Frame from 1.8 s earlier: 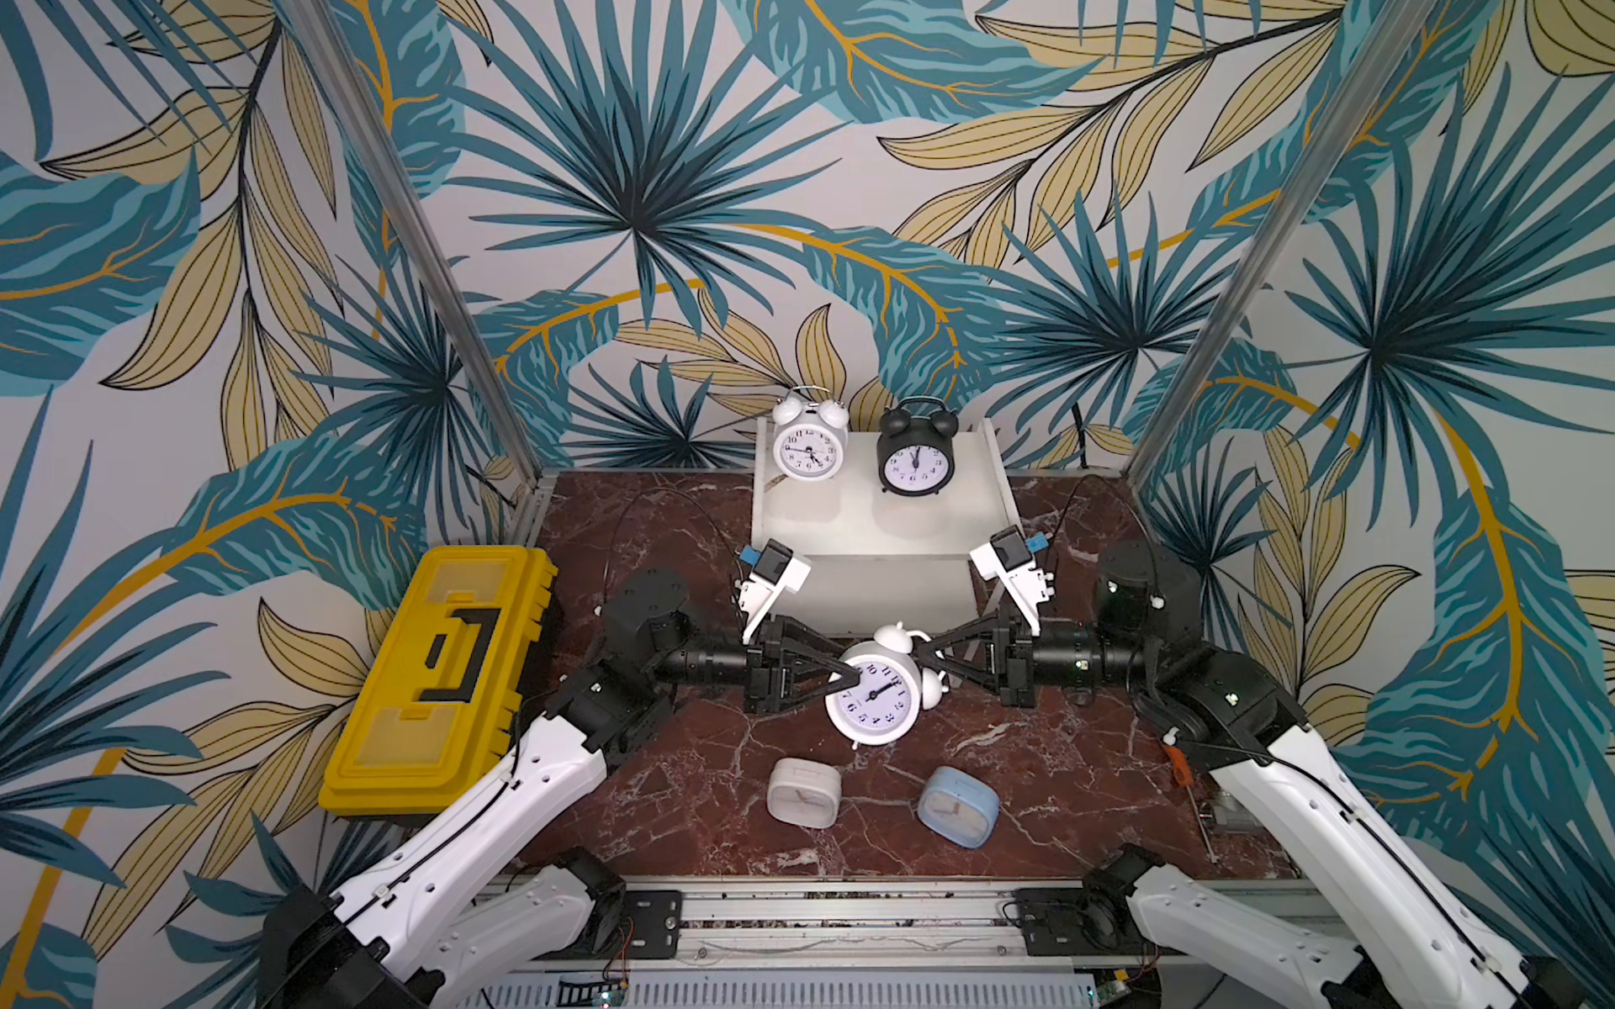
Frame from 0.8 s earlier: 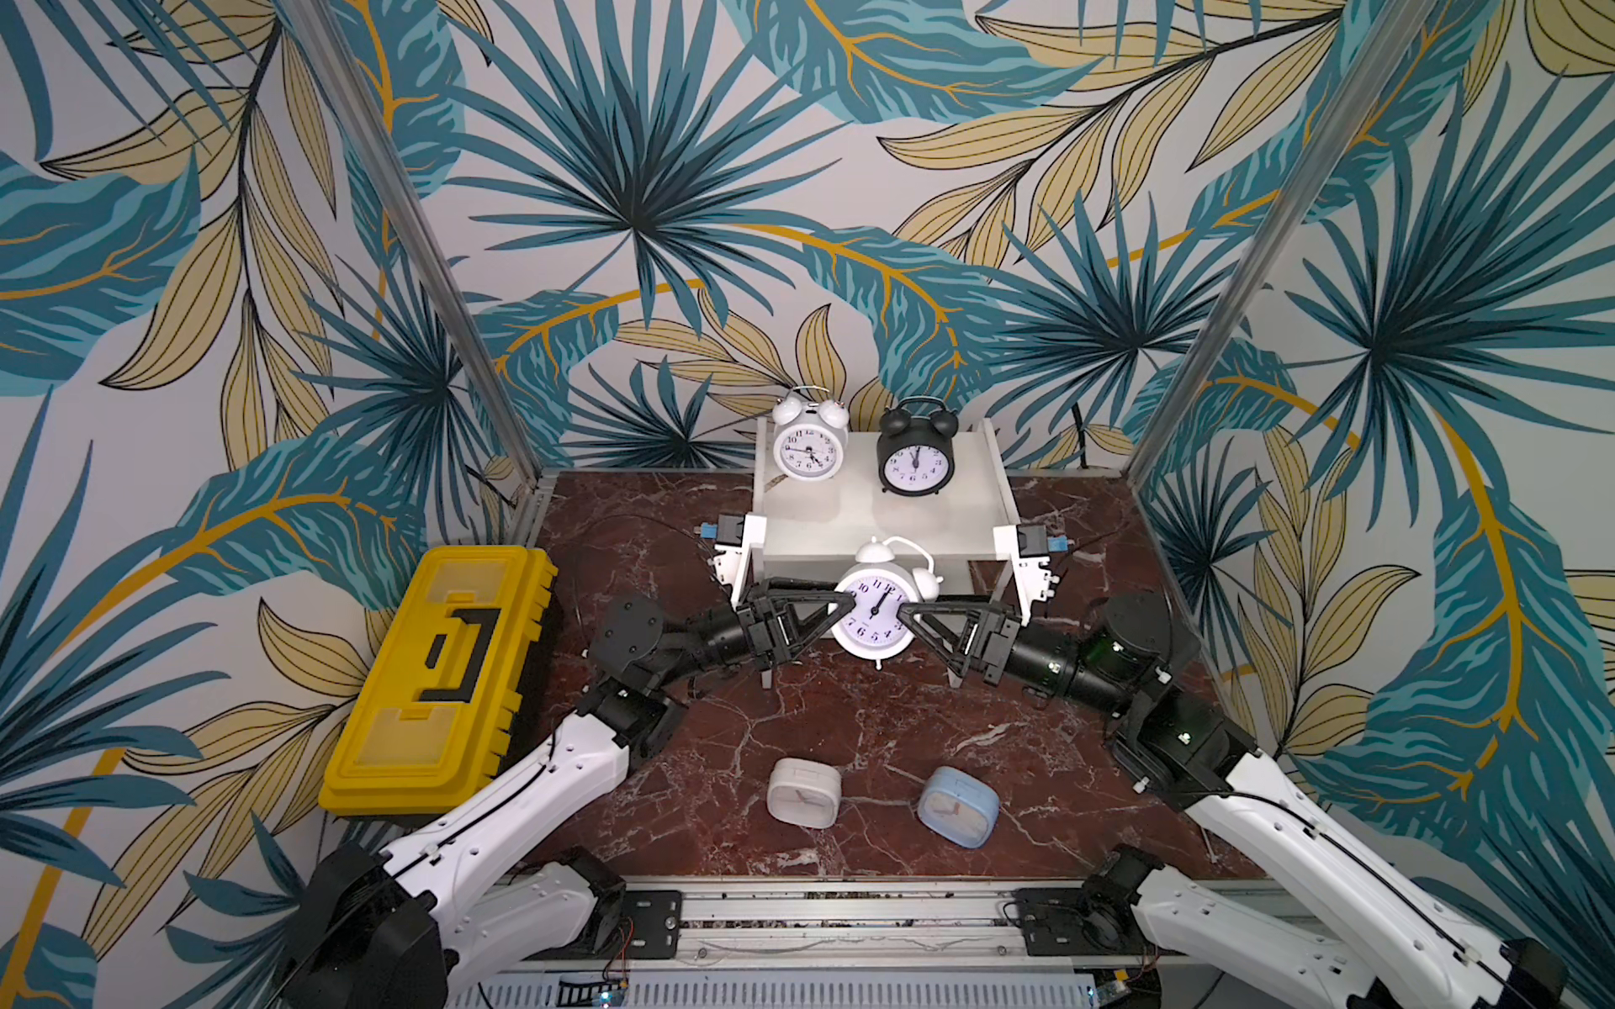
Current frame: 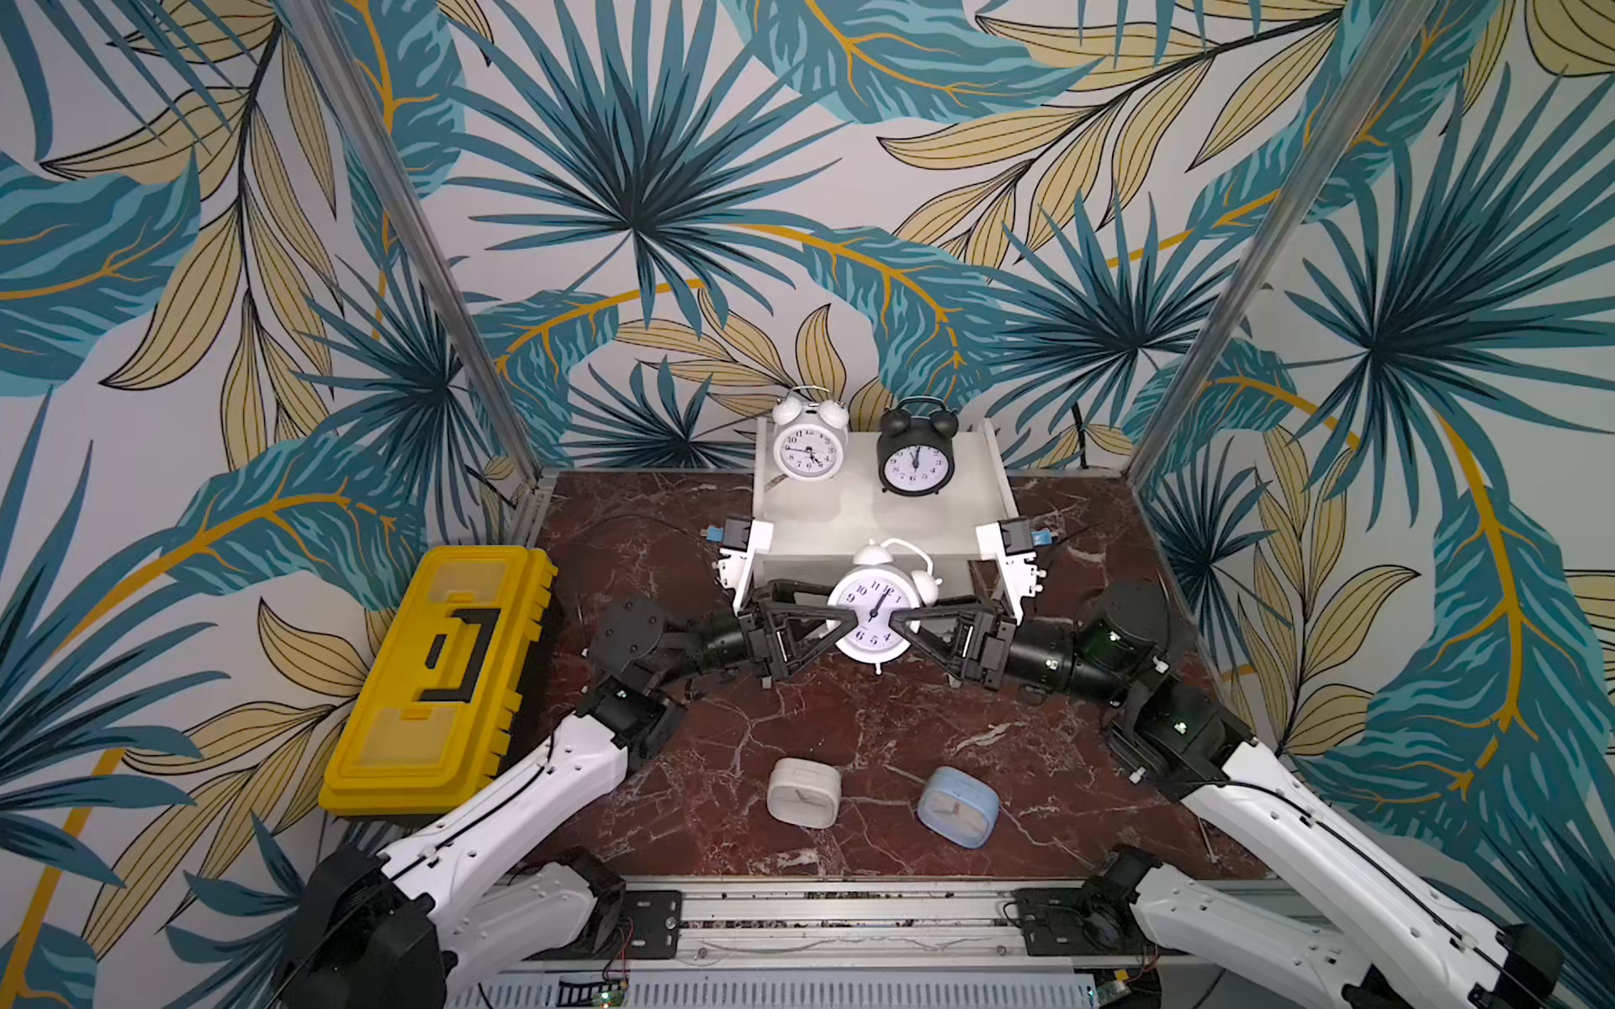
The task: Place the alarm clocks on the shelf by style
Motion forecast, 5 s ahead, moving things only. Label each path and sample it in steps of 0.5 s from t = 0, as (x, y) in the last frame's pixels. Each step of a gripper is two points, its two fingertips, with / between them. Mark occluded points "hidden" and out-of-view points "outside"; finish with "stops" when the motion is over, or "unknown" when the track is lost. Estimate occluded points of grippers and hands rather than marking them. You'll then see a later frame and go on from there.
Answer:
white twin-bell alarm clock: (881, 608) (874, 624) (871, 634) (869, 625) (872, 613) (868, 617) (862, 626) (859, 626) (856, 624) (858, 606) (836, 520)
left gripper: (855, 615)/(843, 613) (848, 626)/(836, 618) (847, 628)/(834, 621) (846, 616)/(834, 613) (844, 619)/(833, 611) (842, 630)/(831, 619) (841, 638)/(828, 626) (838, 641)/(826, 628) (836, 639)/(823, 626) (829, 636)/(816, 619) (784, 620)/(763, 604)
right gripper: (888, 618)/(898, 628) (885, 632)/(895, 641) (883, 643)/(893, 649) (882, 643)/(893, 649) (884, 635)/(895, 643) (883, 641)/(894, 647) (879, 651)/(891, 656) (882, 646)/(893, 653) (879, 640)/(891, 647) (882, 622)/(892, 630) (857, 539)/(867, 547)

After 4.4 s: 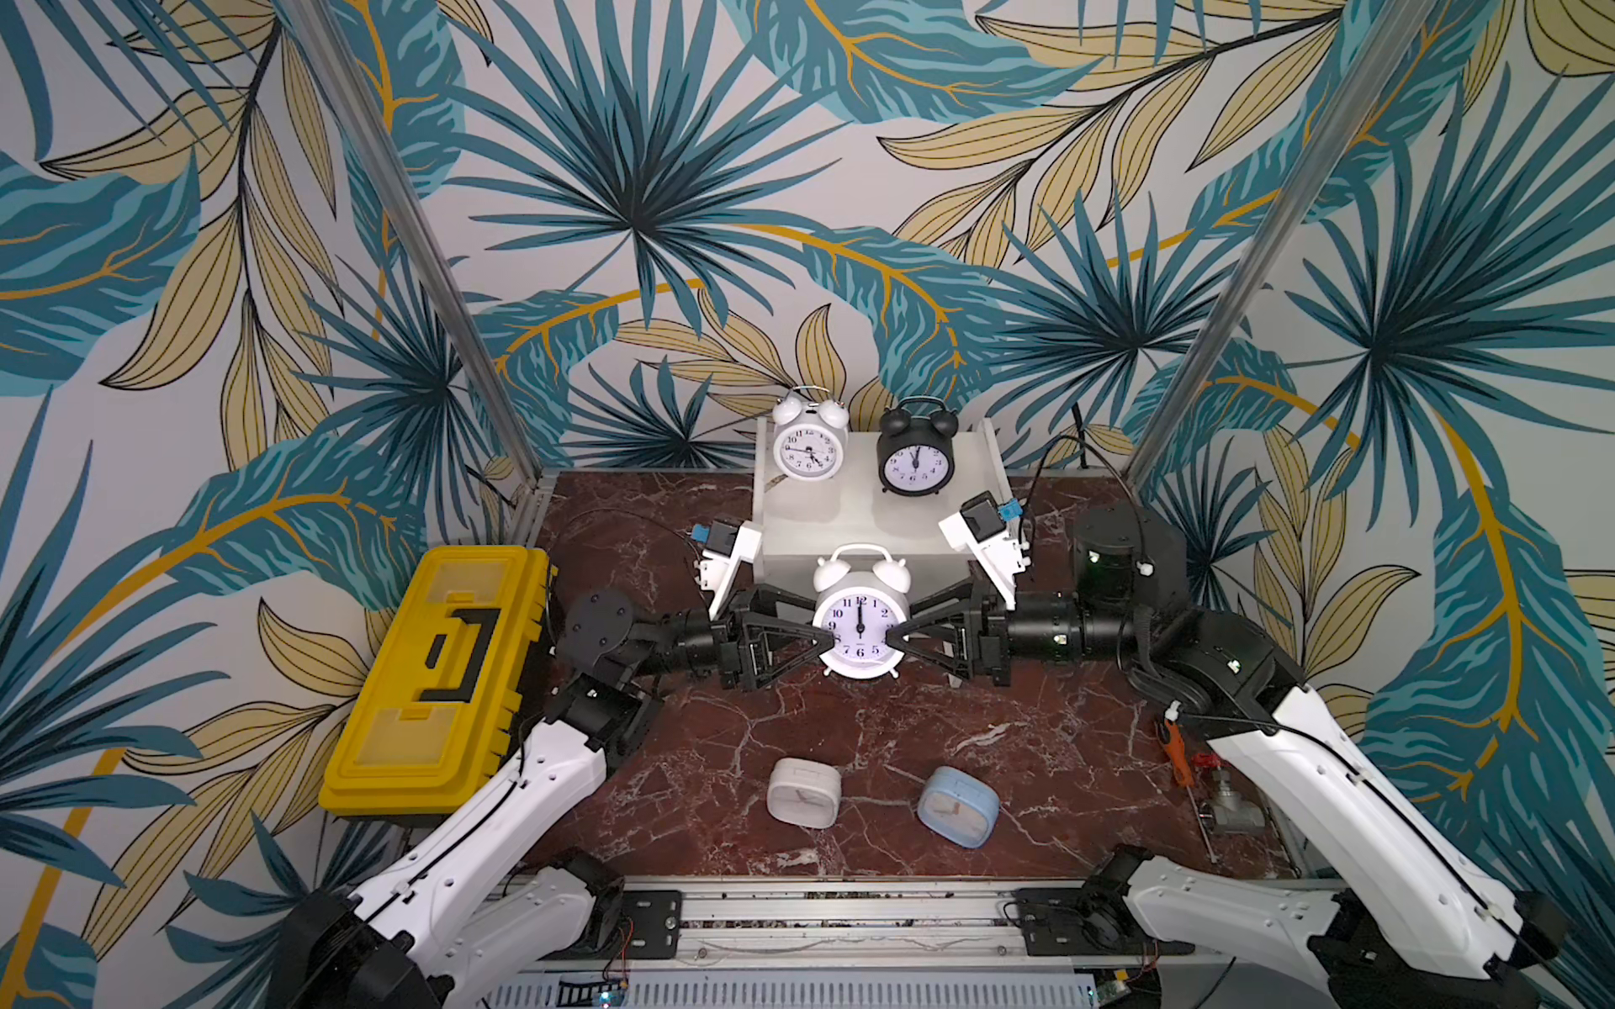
white twin-bell alarm clock: (860, 618) (839, 532) (812, 491) stops
left gripper: (835, 638)/(823, 621) (790, 622)/(770, 606) (772, 615)/(750, 603) (774, 615)/(752, 605) (778, 615)/(755, 605) (780, 613)/(755, 603) (780, 613)/(755, 603) (777, 608)/(755, 603) (757, 635)/(740, 633) (741, 672)/(727, 666) (742, 680)/(727, 672)
right gripper: (886, 633)/(896, 641) (861, 550)/(871, 558) (831, 510)/(842, 517) (819, 511)/(831, 517) (822, 518)/(834, 523) (833, 512)/(843, 517) (845, 522)/(855, 527) (898, 668)/(908, 686) (875, 756)/(892, 774) (840, 773)/(863, 796) (809, 781)/(837, 806)

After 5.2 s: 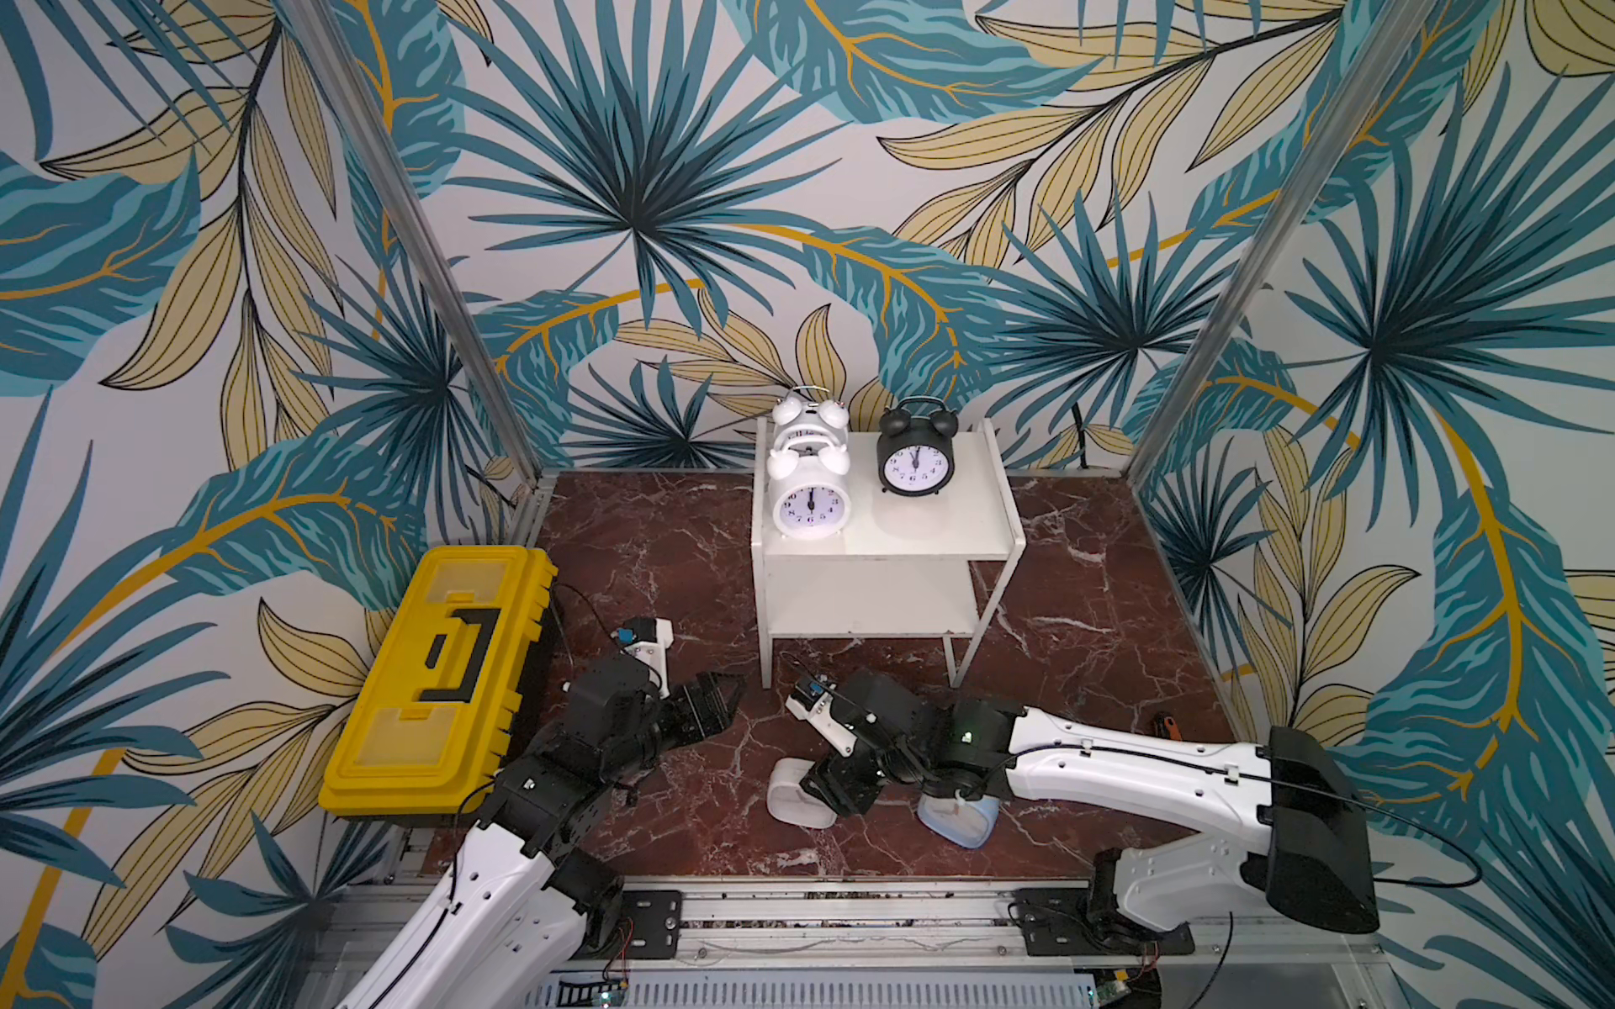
white square alarm clock: (802, 792) (802, 792) (802, 794) (804, 795) (822, 768) (833, 738) (832, 715) (827, 696) (821, 670) stops
left gripper: (744, 681)/(729, 674) (744, 677)/(729, 671) (744, 676)/(729, 669) (746, 676)/(731, 668) (771, 693)/(764, 672) (794, 707)/(790, 681) (803, 704)/(796, 685) (804, 691)/(793, 682) (799, 669)/(787, 668) stops
right gripper: (800, 782)/(830, 810) (796, 788)/(830, 816) (797, 792)/(828, 815) (801, 792)/(828, 813) (828, 765)/(848, 779) (849, 732)/(864, 741) (855, 708)/(867, 716) (855, 691)/(866, 698) (855, 680)/(865, 691) (840, 672)/(854, 684) (835, 674)/(851, 685)

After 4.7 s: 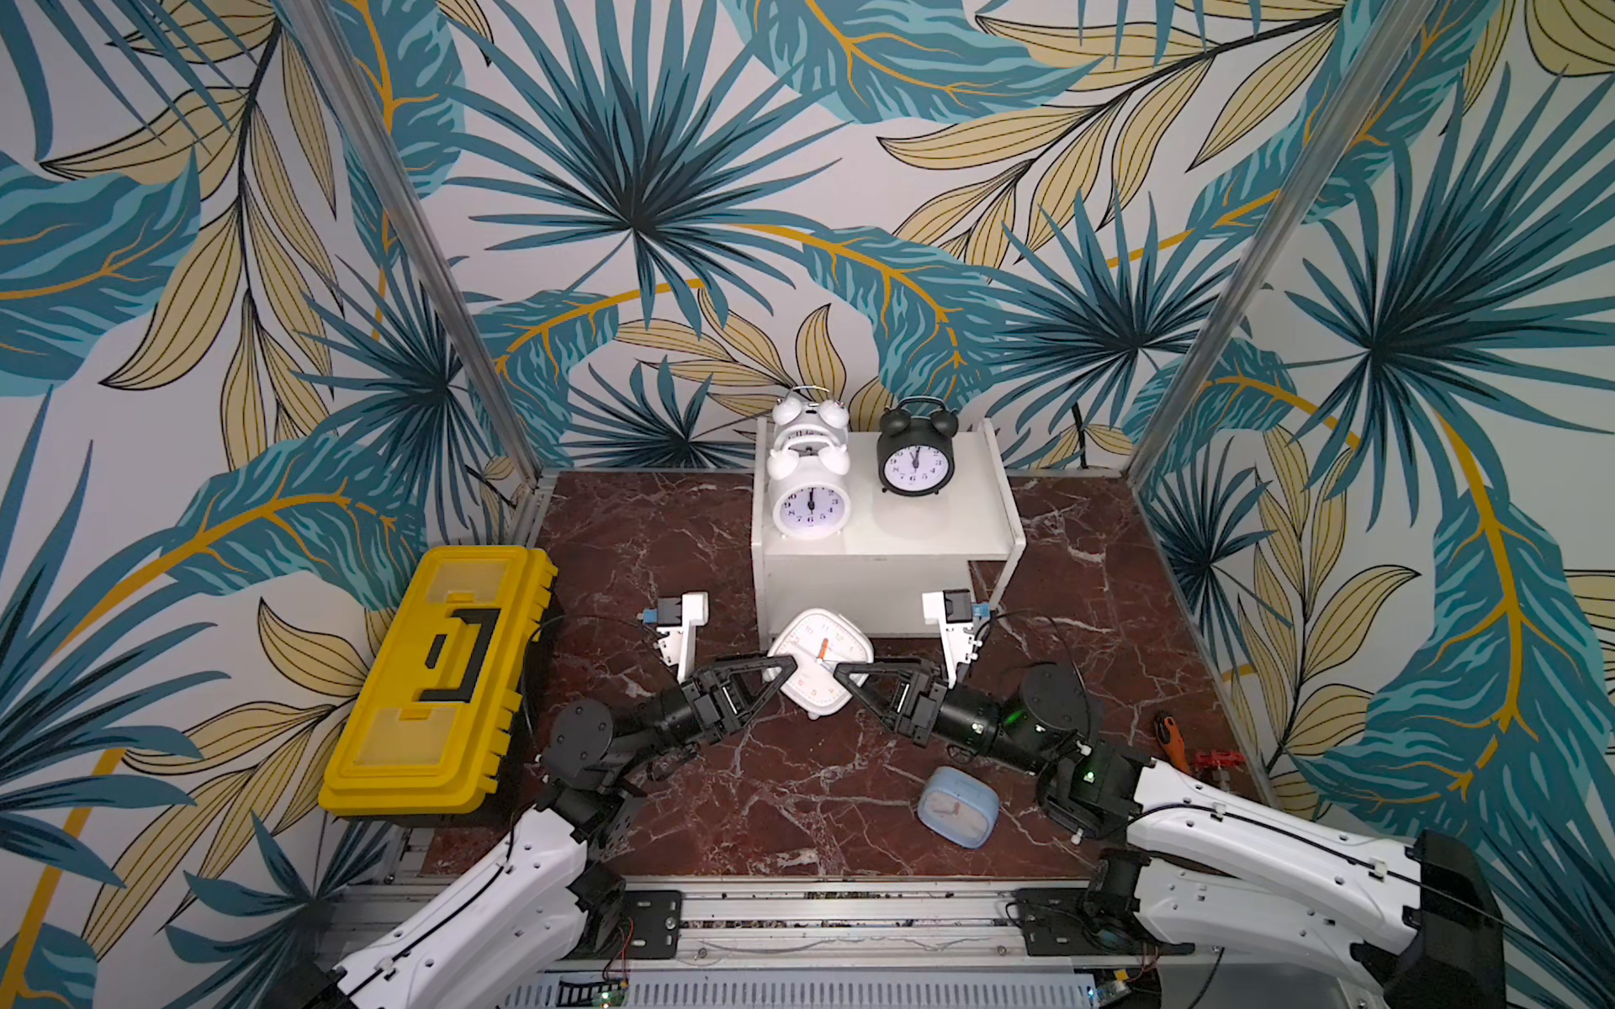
left gripper: (795, 661)/(782, 661) (802, 675)/(788, 670) (809, 690)/(793, 679) stops
right gripper: (833, 668)/(848, 681) (837, 677)/(852, 688) (842, 686)/(857, 695) (847, 691)/(862, 699) (855, 677)/(868, 686) (859, 668)/(871, 678) (860, 662)/(872, 674) (859, 659)/(872, 672) (861, 666)/(873, 677) stops

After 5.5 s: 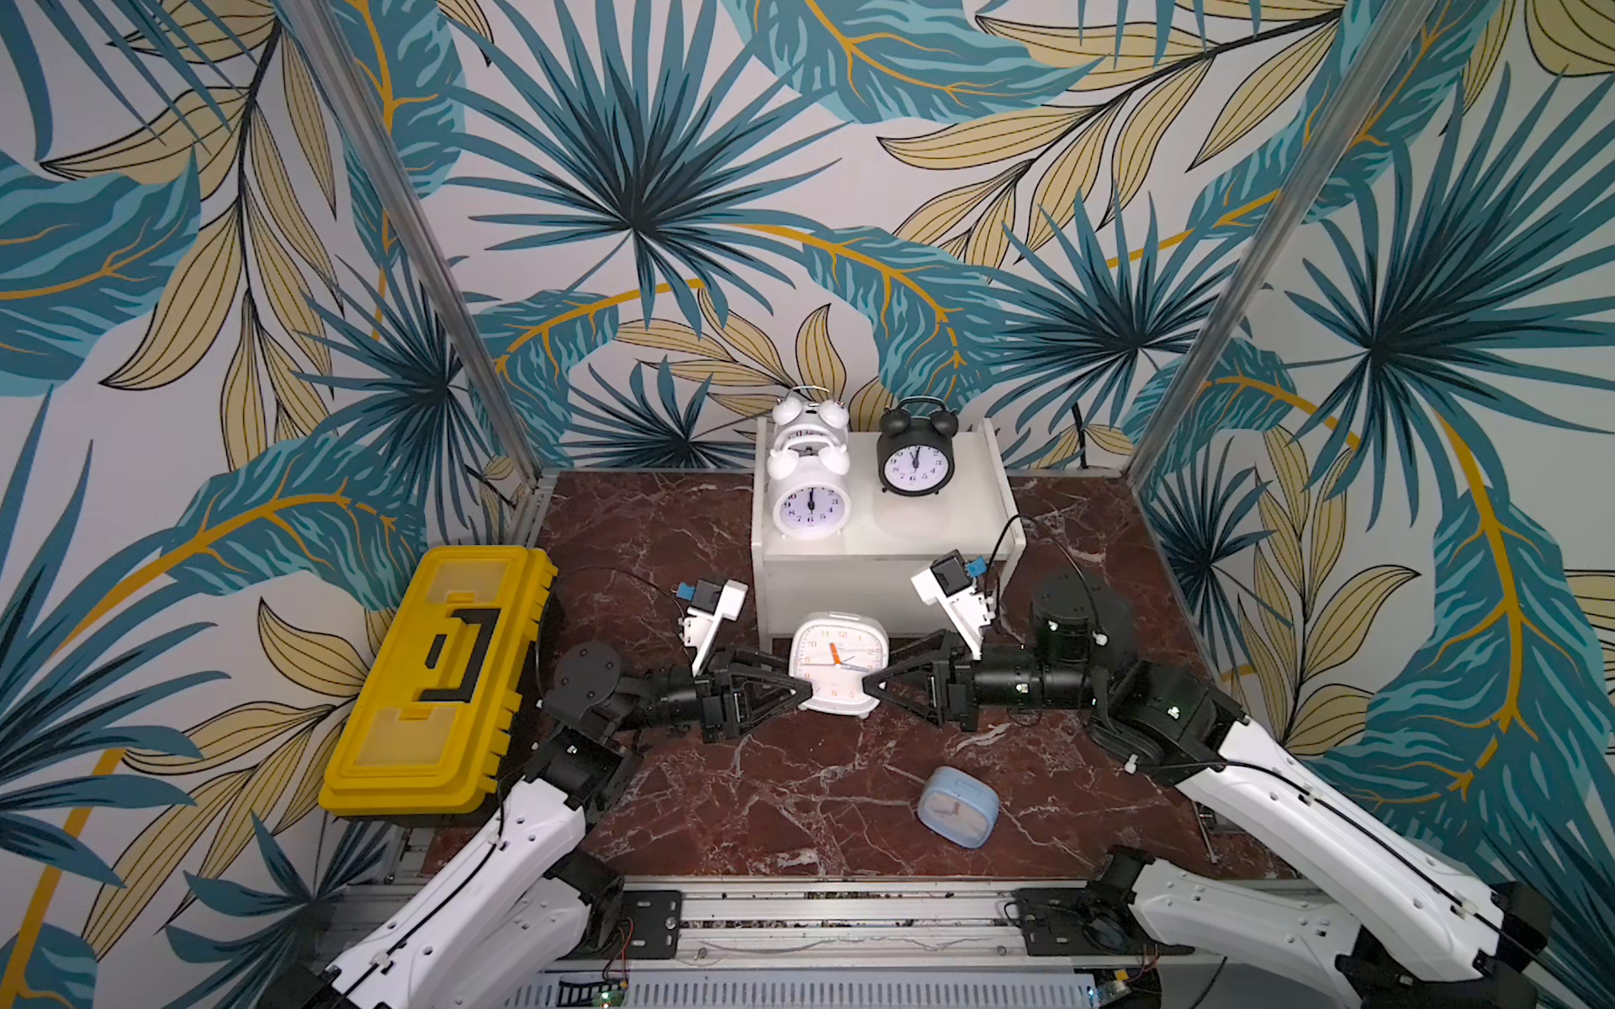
white square alarm clock: (838, 663) (836, 647) (835, 643) (836, 643) (843, 636) (857, 613) (829, 594) (810, 588) stops
left gripper: (813, 689)/(800, 676) (810, 672)/(798, 663) (810, 669)/(797, 661) (810, 670)/(797, 656) (793, 660)/(780, 635) (722, 639)/(716, 626) (716, 644)/(707, 635) (727, 646)/(724, 633) stops
right gripper: (863, 681)/(873, 689) (857, 671)/(869, 678) (856, 668)/(869, 676) (860, 665)/(873, 676) (863, 659)/(875, 670) (864, 639)/(877, 650) (834, 622)/(849, 625) (813, 618)/(830, 621) (803, 606)/(823, 611) stops

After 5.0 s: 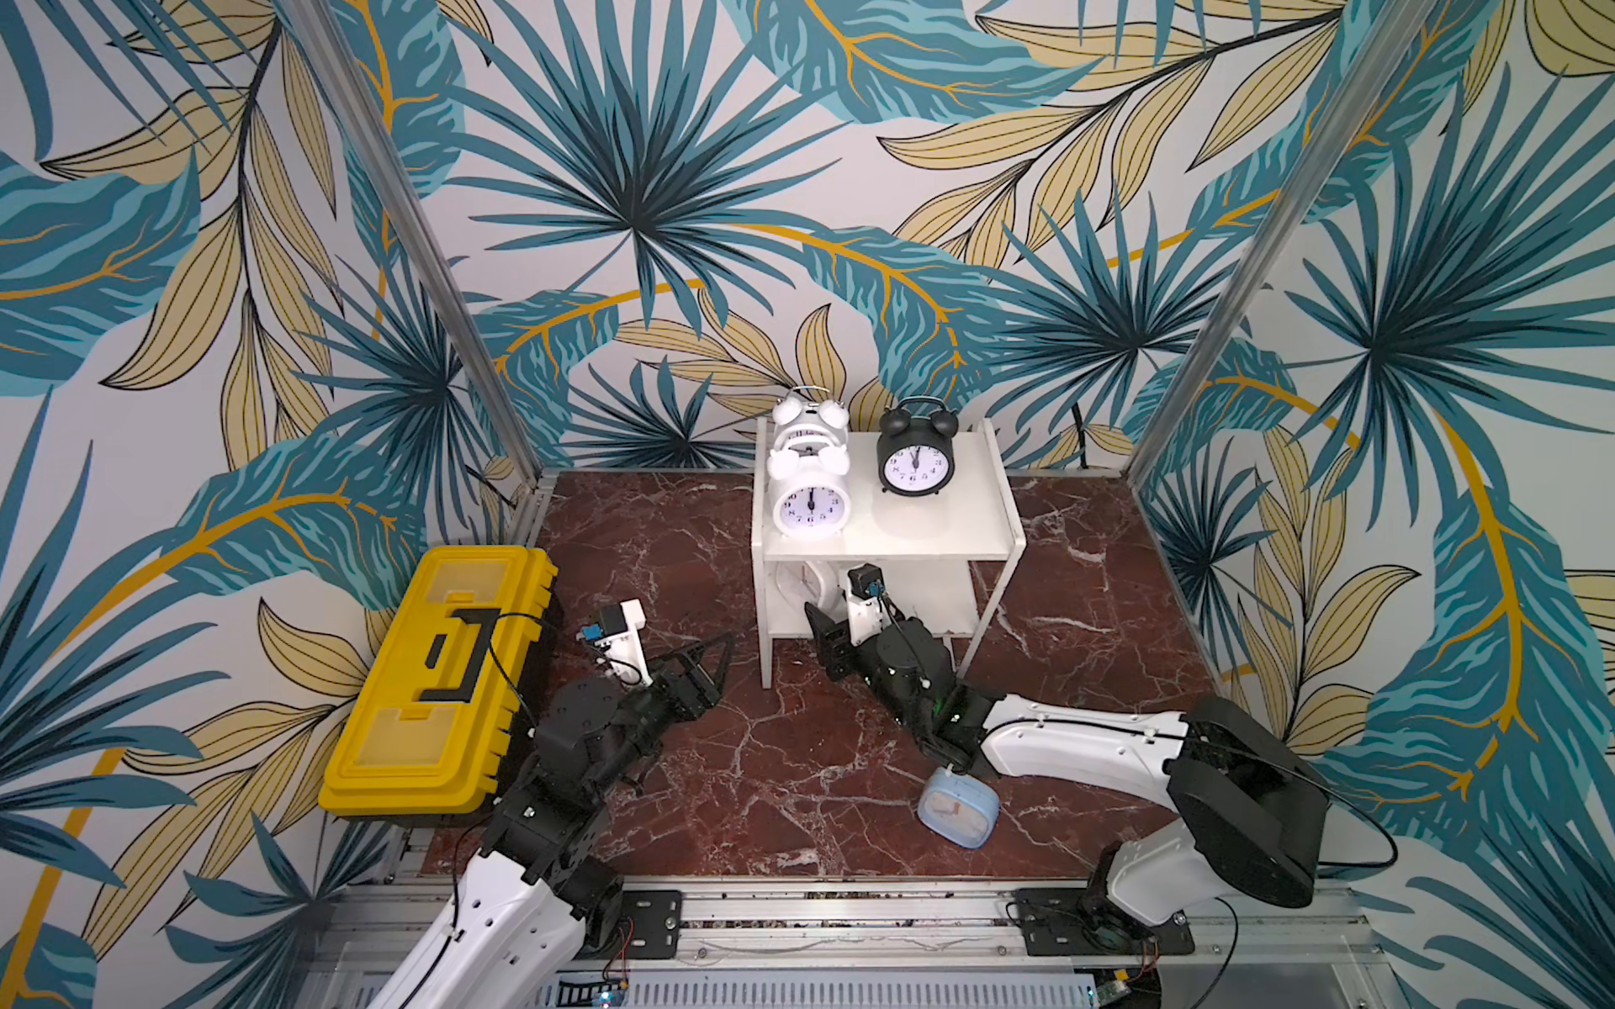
blue square alarm clock: (956, 807) (956, 807) (956, 807) (956, 807) (956, 807) (956, 807) (956, 807) (955, 808) (953, 808) (943, 795) (918, 769)
left gripper: (732, 648)/(729, 633) (732, 648)/(729, 633) (732, 648)/(729, 633) (732, 648)/(730, 633) (737, 653)/(733, 637) (749, 663)/(739, 650) (762, 667)/(745, 656) stops
right gripper: (805, 603)/(833, 608) (828, 598)/(858, 605) (833, 598)/(866, 595) (844, 601)/(877, 598) (874, 632)/(910, 629) (930, 723)/(958, 740) (942, 786)/(965, 823) (938, 798)/(962, 834) (941, 798)/(963, 830) (932, 786)/(954, 815) (913, 762)/(934, 787)

